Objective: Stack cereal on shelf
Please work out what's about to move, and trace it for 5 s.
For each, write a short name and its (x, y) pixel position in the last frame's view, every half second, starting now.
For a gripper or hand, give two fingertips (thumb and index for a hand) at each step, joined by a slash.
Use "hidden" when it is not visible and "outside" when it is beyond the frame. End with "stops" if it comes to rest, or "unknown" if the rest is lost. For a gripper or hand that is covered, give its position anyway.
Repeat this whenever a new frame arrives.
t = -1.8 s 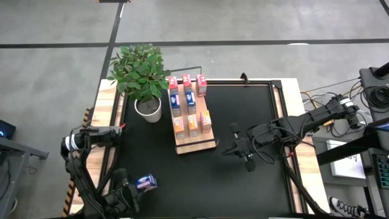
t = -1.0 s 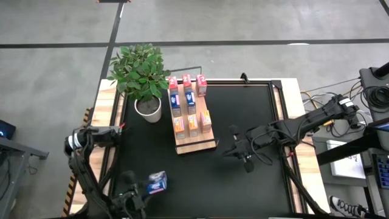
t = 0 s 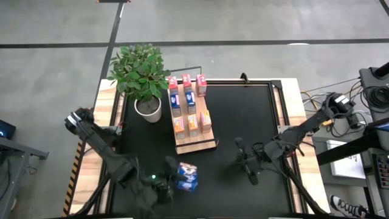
blue cereal box: (187, 177) (192, 167) (192, 165) (193, 163) (194, 160) (197, 151) (201, 142) (206, 119) (212, 91) (212, 93) (208, 96)
left gripper: (184, 175)/(187, 179) (187, 165)/(185, 175) (188, 163)/(186, 173) (189, 161)/(187, 171) (188, 159)/(186, 170) (185, 154)/(184, 166) (183, 149)/(182, 163) (180, 145)/(180, 158) (178, 140)/(178, 153) (177, 136)/(178, 150) (176, 134)/(177, 148)
right gripper: (228, 168)/(226, 165) (216, 161)/(216, 159) (207, 162)/(207, 155) (201, 169)/(201, 154) (197, 166)/(198, 153) (200, 157)/(202, 146) (203, 148)/(205, 140) (207, 124)/(210, 117) (211, 96)/(214, 89) (211, 97)/(214, 90) (207, 100)/(210, 93)

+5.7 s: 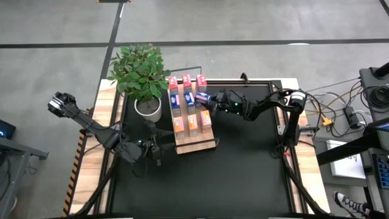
right gripper: (202, 104)/(204, 97) (202, 104)/(205, 96) (202, 105)/(206, 94) (204, 102)/(207, 90) (208, 96)/(210, 89) (211, 97)/(211, 95) (208, 101)/(208, 100) (206, 102)/(207, 100) (208, 102)/(208, 100) (200, 105)/(200, 103) (200, 105)/(200, 103)

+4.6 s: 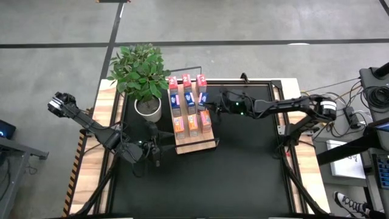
right gripper: (198, 105)/(198, 103) (200, 104)/(200, 103) (206, 103)/(206, 101) (209, 99)/(209, 97) (207, 95)/(207, 93) (204, 94)/(204, 92) (203, 95)/(203, 93) (202, 95)/(202, 93) (202, 91)/(202, 90) (204, 87)/(204, 85) (205, 83)/(205, 81)

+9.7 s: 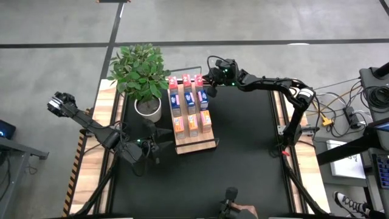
left gripper: (173, 130)/(174, 142) (173, 130)/(174, 142) (173, 130)/(174, 142) (173, 130)/(174, 142) (173, 130)/(174, 142) (173, 130)/(174, 142) (173, 130)/(174, 142) (173, 130)/(174, 142) (171, 129)/(173, 142) (163, 128)/(164, 141) (156, 125)/(158, 136)
right gripper: (201, 78)/(201, 77) (202, 77)/(202, 75) (204, 74)/(204, 72) (199, 87)/(199, 86) (193, 99)/(193, 97) (189, 100)/(189, 98) (187, 99)/(187, 97) (186, 97)/(186, 95) (187, 96)/(187, 94) (198, 116)/(198, 113) (218, 126)/(218, 124)
human hand: (233, 216)/(232, 204) (234, 216)/(233, 205) (236, 218)/(237, 212) outside outside outside outside outside outside outside outside

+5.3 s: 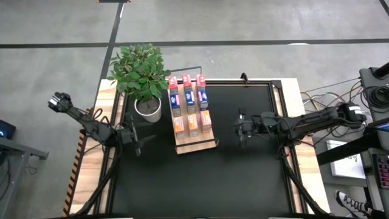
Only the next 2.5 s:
right gripper: (224, 128)/(224, 125) (229, 127)/(229, 125) (236, 126)/(236, 124) (241, 125)/(241, 123) (245, 124)/(245, 122) (247, 123)/(247, 121)

